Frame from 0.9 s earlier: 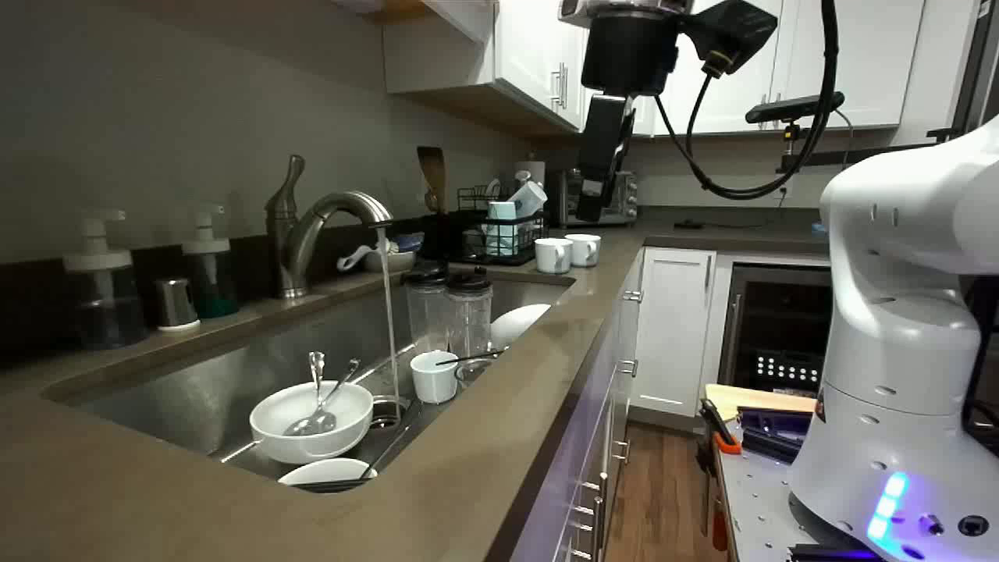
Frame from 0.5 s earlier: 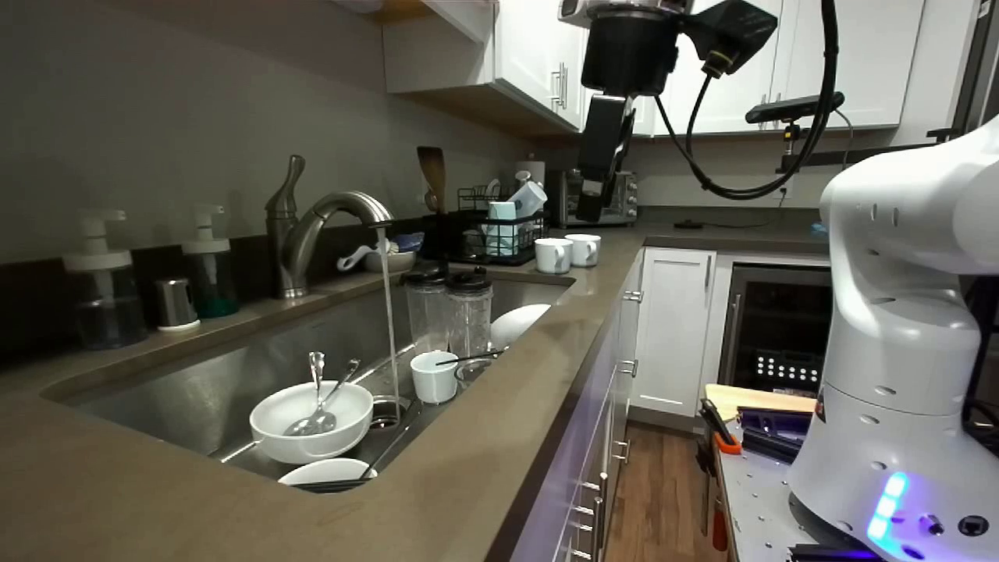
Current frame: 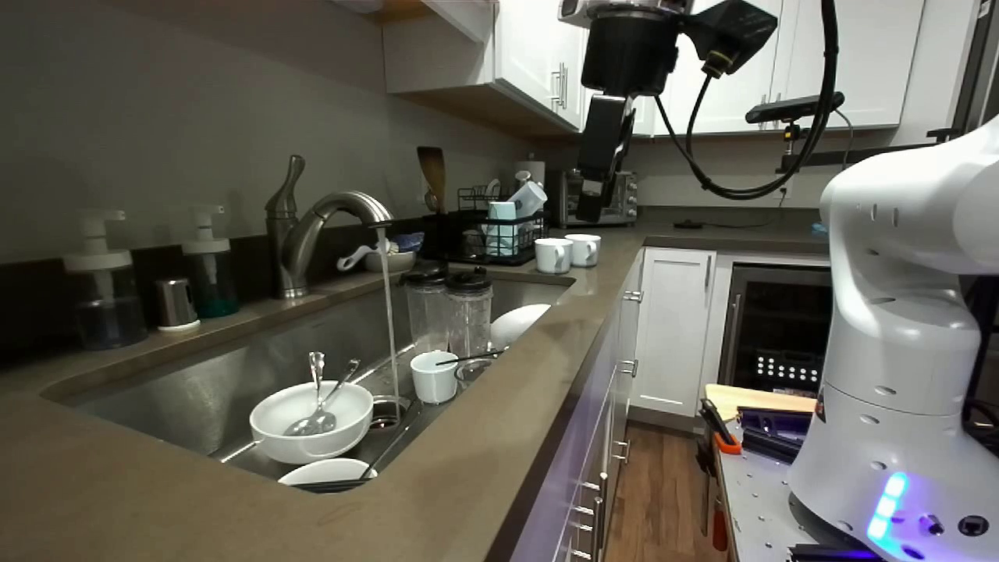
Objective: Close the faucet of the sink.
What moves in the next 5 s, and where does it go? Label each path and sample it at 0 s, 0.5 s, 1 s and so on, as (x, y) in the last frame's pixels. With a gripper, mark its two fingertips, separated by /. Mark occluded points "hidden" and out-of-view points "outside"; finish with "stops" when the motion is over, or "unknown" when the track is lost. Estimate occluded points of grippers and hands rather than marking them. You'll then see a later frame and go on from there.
robot gripper: (587, 219)/(602, 205) (574, 213)/(592, 199) (478, 156)/(507, 149) (375, 96)/(417, 96) (336, 87)/(381, 89) (334, 87)/(379, 89) (312, 76)/(359, 81) (297, 84)/(331, 86) (283, 94)/(303, 94) (270, 105)/(277, 104) (275, 134)/(281, 134)

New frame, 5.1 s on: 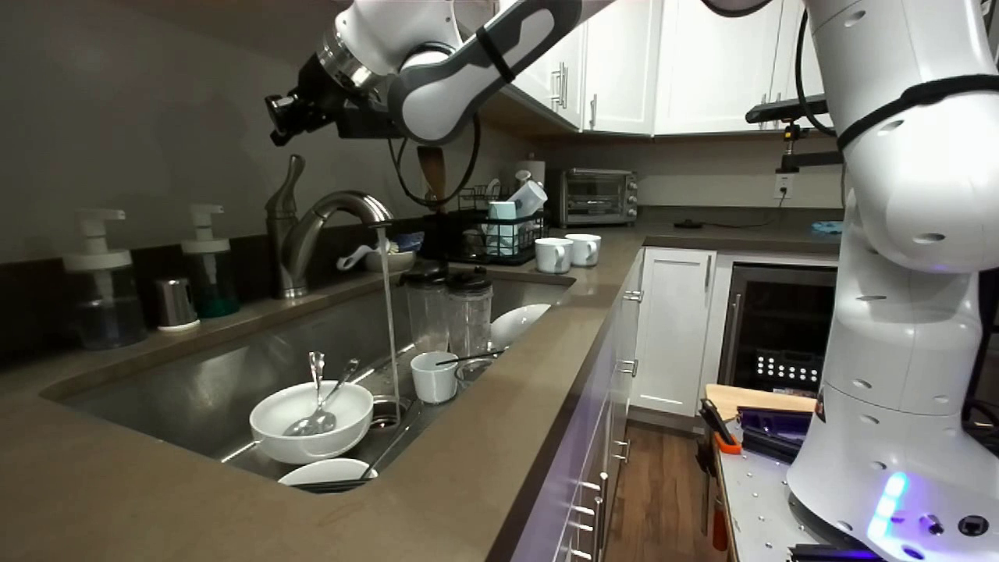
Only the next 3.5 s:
robot gripper: (276, 142)/(283, 142) (281, 152)/(287, 151) (283, 156)/(289, 155) (284, 157)/(291, 157) (290, 160)/(296, 160) (293, 164)/(299, 162) (302, 166)/(308, 166) (341, 174)/(347, 173)

